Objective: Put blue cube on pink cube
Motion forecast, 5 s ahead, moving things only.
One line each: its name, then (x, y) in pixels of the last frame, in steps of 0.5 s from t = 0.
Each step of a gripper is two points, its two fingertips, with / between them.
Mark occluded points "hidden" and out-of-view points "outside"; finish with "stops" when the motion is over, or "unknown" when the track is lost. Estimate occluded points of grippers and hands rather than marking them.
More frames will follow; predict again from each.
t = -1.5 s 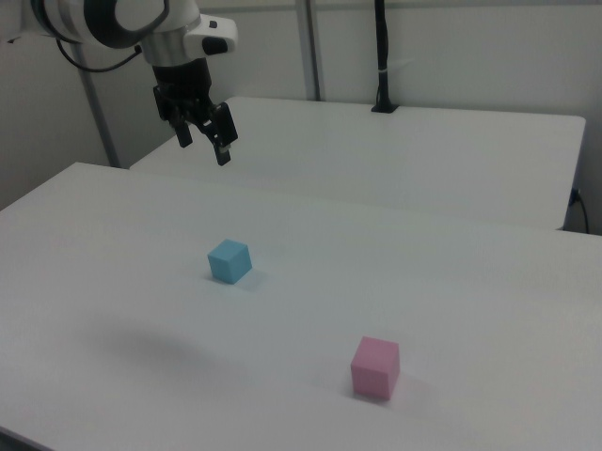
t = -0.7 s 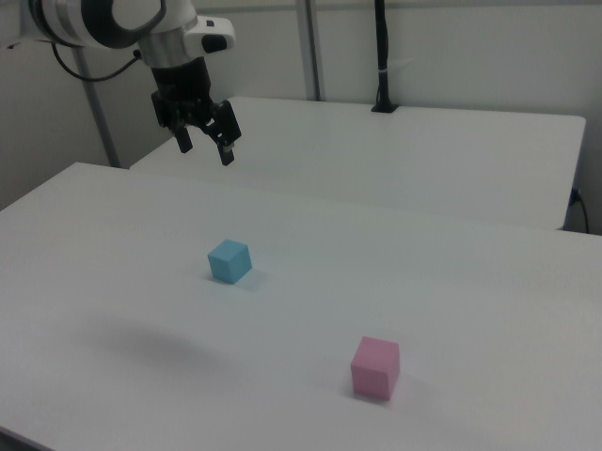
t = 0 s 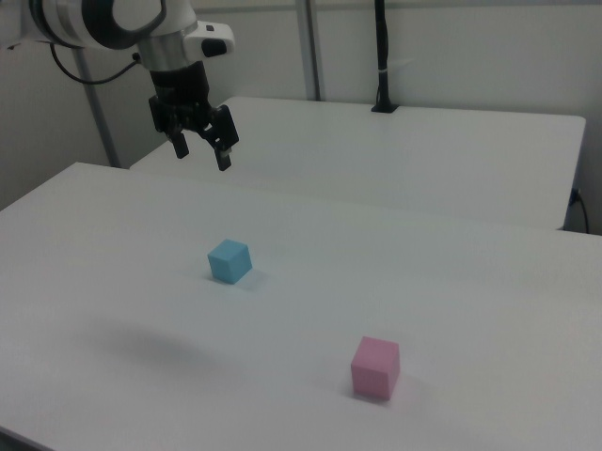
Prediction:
gripper: (225, 168)/(186, 157) (229, 176)/(189, 167) (230, 176)/(190, 167) (230, 173)/(189, 164) (230, 173)/(189, 164) (227, 178)/(187, 169) (233, 188)/(194, 181) (222, 210)/(188, 201) (227, 238)/(199, 224) (234, 246)/(205, 234) (238, 259)/(210, 248)

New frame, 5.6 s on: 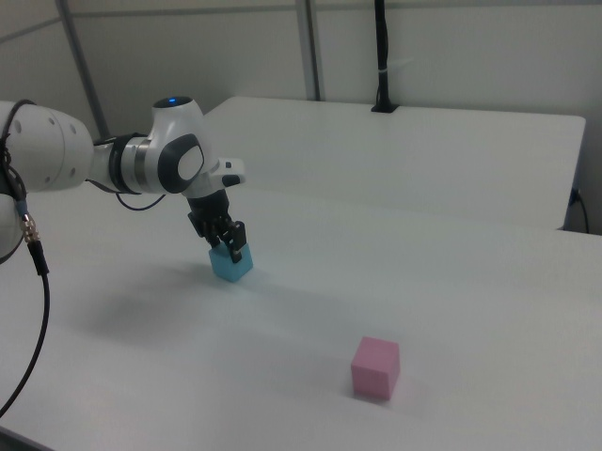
blue cube: (231, 259) (241, 222) (281, 238) (320, 255) (350, 289) (381, 323) (381, 333) (378, 340) stops
gripper: (237, 261)/(220, 255) (245, 221)/(228, 214) (287, 217)/(263, 211) (337, 258)/(306, 250) (390, 311)/(358, 303) (400, 328)/(369, 321) (391, 338)/(361, 331) (396, 340)/(354, 330) (395, 330)/(341, 314) (302, 226)/(252, 200) (219, 165)/(179, 143)

